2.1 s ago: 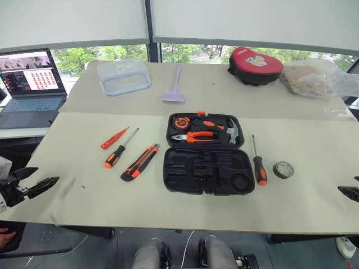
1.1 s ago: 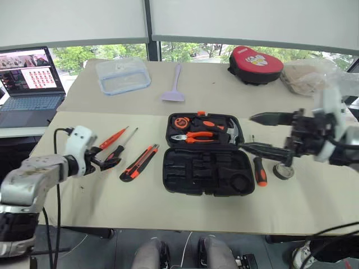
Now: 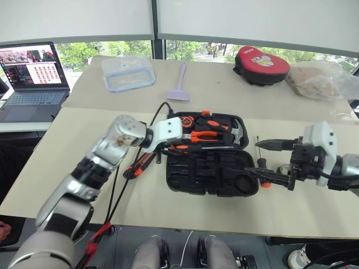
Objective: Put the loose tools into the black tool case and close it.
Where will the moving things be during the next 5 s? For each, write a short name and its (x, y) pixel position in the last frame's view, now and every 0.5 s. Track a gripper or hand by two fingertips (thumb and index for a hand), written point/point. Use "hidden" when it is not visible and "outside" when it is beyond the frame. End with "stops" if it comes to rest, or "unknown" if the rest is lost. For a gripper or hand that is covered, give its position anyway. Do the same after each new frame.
black and orange screwdriver: (194, 148) (198, 150) (198, 152) (201, 152) (204, 153) (207, 153) (205, 153) (201, 152) (197, 151) stops
black and orange screwdriver: (263, 166) (263, 166) (263, 166) (264, 167) (265, 167) (267, 168) (266, 167) (263, 165) (260, 164) (247, 161) (233, 158)
orange voltage tester pen: hidden (116, 137) (118, 136) (120, 136) (122, 135) (124, 134) hidden hidden hidden hidden hidden
left gripper: (186, 146)/(185, 152) (193, 147)/(191, 152) (198, 147)/(195, 151) (202, 147)/(200, 150) (206, 150)/(204, 152) (210, 152)/(207, 155) (205, 151)/(203, 160) (196, 148)/(194, 167) (187, 146)/(186, 173) (184, 145)/(182, 172) (181, 145)/(179, 172)
right gripper: (254, 145)/(244, 169) (257, 144)/(245, 168) (257, 144)/(245, 168) (257, 145)/(245, 168) (258, 146)/(245, 169) (258, 147)/(246, 170) (262, 155)/(249, 173) (265, 164)/(255, 174) (268, 171)/(260, 175) (254, 164)/(250, 170) (240, 156)/(240, 165)
human hand on the left: (4, 224)/(11, 227) (5, 223)/(11, 227) (6, 223)/(12, 226) (8, 221)/(14, 225) (9, 220)/(15, 223) (11, 218)/(16, 222) (11, 219)/(16, 223) (9, 223)/(14, 227) (7, 226)/(12, 230) outside outside

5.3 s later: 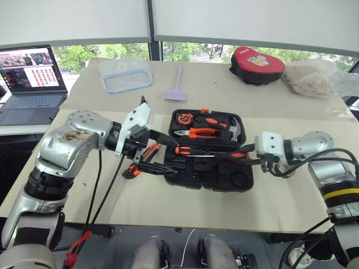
orange voltage tester pen: hidden hidden hidden (112, 137) (113, 136) (114, 136) (127, 129) (181, 150) (195, 161) stops
left gripper: (179, 145)/(177, 172) (179, 142)/(178, 168) (178, 140)/(177, 166) (118, 148)/(130, 165) (108, 140)/(122, 154) (110, 132)/(122, 143) (125, 126)/(130, 133) (177, 146)/(178, 153) (193, 156)/(191, 163) (192, 157)/(190, 164) (193, 147)/(190, 160)
right gripper: (232, 152)/(234, 161) (220, 149)/(220, 155) (213, 154)/(213, 158) (225, 130)/(222, 141) (226, 128)/(219, 147) (228, 130)/(218, 157) (250, 145)/(238, 171) (256, 155)/(244, 181) (254, 154)/(240, 177) (253, 154)/(238, 176) (251, 155)/(236, 178)

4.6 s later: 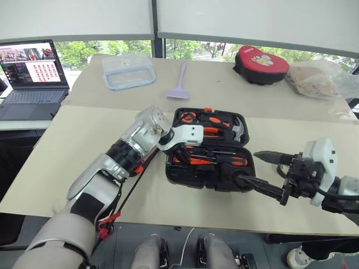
orange and black utility knife: (144, 159) (145, 159) (145, 159) (145, 159) (145, 159) (144, 159) (146, 159) (150, 142) (156, 122) (179, 142) (190, 160)
left gripper: (191, 156)/(190, 164) (194, 145)/(191, 159) (204, 154)/(201, 161) (212, 158)/(209, 162) (182, 136)/(183, 147) (175, 145)/(174, 173) (134, 151)/(144, 169) (141, 139)/(150, 153) (149, 120)/(155, 132) (174, 134)/(174, 149) (189, 145)/(187, 160)
right gripper: (252, 154)/(238, 177) (250, 155)/(236, 178) (251, 153)/(237, 176) (253, 152)/(239, 173) (287, 165)/(270, 180) (300, 168)/(282, 181) (267, 146)/(255, 168) (250, 148)/(240, 174) (242, 150)/(232, 178) (245, 159)/(237, 185) (247, 159)/(236, 184)

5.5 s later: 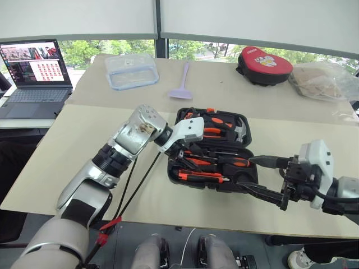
black and orange screwdriver: (200, 151) (200, 151) (200, 151) (198, 151) (198, 151) (198, 151) (200, 151) (200, 151) (199, 151) (196, 157) (192, 166)
black and orange screwdriver: (227, 160) (227, 160) (227, 160) (225, 160) (225, 160) (225, 160) (226, 161) (226, 161) (226, 161) (223, 167) (221, 176)
orange voltage tester pen: (193, 161) (193, 161) (193, 161) (191, 161) (191, 161) (191, 161) (192, 161) (192, 161) (192, 162) (189, 169) (185, 179)
orange and black utility knife: (200, 177) (200, 177) (199, 177) (198, 177) (198, 177) (197, 177) (199, 177) (199, 177) (199, 177) (196, 184) (192, 195)
black tape roll: (289, 172) (289, 172) (289, 172) (289, 171) (289, 169) (272, 169) (246, 179) (244, 180) (244, 180) (242, 187) (241, 198)
black tool case: (213, 151) (213, 151) (213, 151) (210, 152) (210, 152) (211, 152) (211, 152) (212, 152) (212, 152) (209, 158) (206, 167)
left gripper: (204, 156)/(201, 171) (200, 148)/(196, 164) (195, 137)/(191, 156) (190, 133)/(191, 161) (189, 138)/(191, 168) (191, 142)/(192, 172) (187, 147)/(188, 177) (174, 149)/(175, 170) (160, 153)/(162, 158) (163, 170)/(163, 173) (162, 175)/(162, 179)
right gripper: (248, 159)/(236, 183) (267, 165)/(252, 185) (289, 172)/(271, 188) (298, 172)/(280, 184) (287, 169)/(272, 176) (268, 170)/(261, 174) (241, 179)/(235, 189) (252, 170)/(247, 183) (265, 160)/(263, 163) (254, 170)/(254, 173) (250, 171)/(250, 175)

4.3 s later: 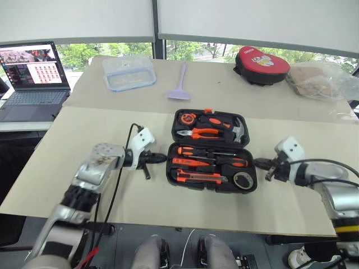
black and orange screwdriver: (199, 151) (192, 166) (192, 166) (192, 166) (192, 164) (193, 154) (193, 148) hidden hidden hidden hidden
black and orange screwdriver: (225, 161) (220, 175) (221, 176) (222, 176) (221, 172) (222, 159) (220, 152) hidden hidden hidden hidden
orange voltage tester pen: (191, 163) (185, 179) (185, 179) (186, 179) (185, 176) (187, 164) (188, 155) (181, 157) hidden hidden hidden
orange and black utility knife: (198, 178) (192, 194) (193, 195) (193, 195) (193, 191) (196, 176) (195, 163) (190, 166) hidden hidden hidden
black tape roll: (243, 180) (241, 197) (241, 198) (241, 198) (241, 193) (242, 175) (242, 161) (236, 168) hidden hidden hidden
black tool case: (211, 152) (205, 167) (206, 167) (206, 167) (206, 162) (207, 145) (210, 140) (205, 156) (209, 165) (211, 161) (213, 156)
left gripper: (167, 156)/(167, 160) (159, 189)/(159, 194) (168, 154)/(167, 157) (172, 130)/(171, 134) (170, 125)/(169, 128) (167, 114)/(166, 118) (167, 120)/(166, 123) (152, 142)/(158, 151) (126, 149)/(131, 157) (154, 148)/(155, 153) (179, 143)/(179, 146)
right gripper: (254, 160)/(254, 164) (253, 184)/(253, 188) (246, 151)/(246, 155) (240, 131)/(241, 135) (240, 128)/(240, 131) (245, 114)/(246, 117) (252, 120)/(251, 124) (257, 155)/(249, 163) (255, 199)/(251, 207) (241, 183)/(239, 188) (242, 171)/(242, 174)

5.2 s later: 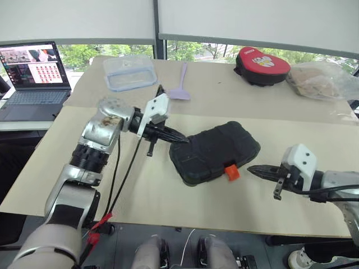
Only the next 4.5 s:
left gripper: (189, 140)/(188, 142) (214, 155)/(212, 159) (211, 154)/(210, 157) (211, 154)/(210, 157) (212, 154)/(211, 157) (214, 154)/(213, 157) (215, 153)/(214, 156) (216, 152)/(214, 156) (215, 151)/(213, 155) (205, 149)/(204, 152)
right gripper: (247, 168)/(247, 170) (232, 170)/(232, 172) (224, 176)/(224, 179) (235, 168)/(235, 170) (232, 173)/(232, 175) (232, 182)/(232, 184) (227, 176)/(227, 178) (226, 173)/(226, 175) (229, 167)/(229, 169) (242, 164)/(242, 166)

